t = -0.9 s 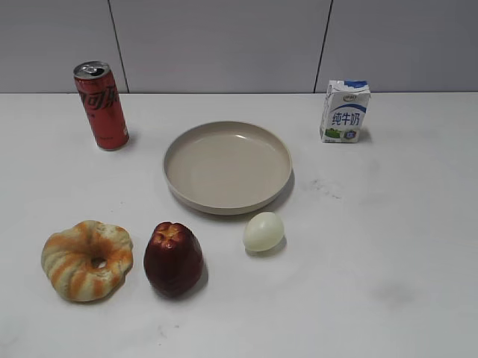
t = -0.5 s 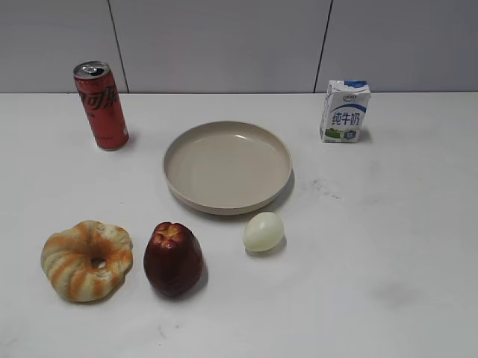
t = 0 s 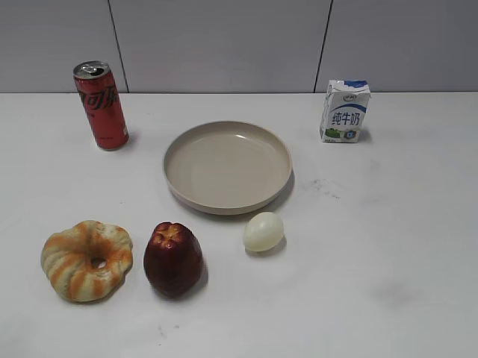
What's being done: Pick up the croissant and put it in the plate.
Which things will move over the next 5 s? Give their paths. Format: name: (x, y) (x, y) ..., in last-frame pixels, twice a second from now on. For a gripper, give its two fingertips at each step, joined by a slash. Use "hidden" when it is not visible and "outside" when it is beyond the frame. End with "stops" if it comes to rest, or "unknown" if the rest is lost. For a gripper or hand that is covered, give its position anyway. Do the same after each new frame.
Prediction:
ring-shaped striped croissant: (87, 261) (87, 261) (87, 261) (96, 253) (142, 218) (189, 183) (217, 162) stops
black robot gripper: outside (49, 211)/(34, 214) (82, 259)/(35, 258) (86, 254)/(58, 252) (137, 218)/(107, 216) (188, 181)/(157, 179) (204, 148)/(168, 144) (113, 78)/(95, 77) (59, 37)/(51, 37) outside outside

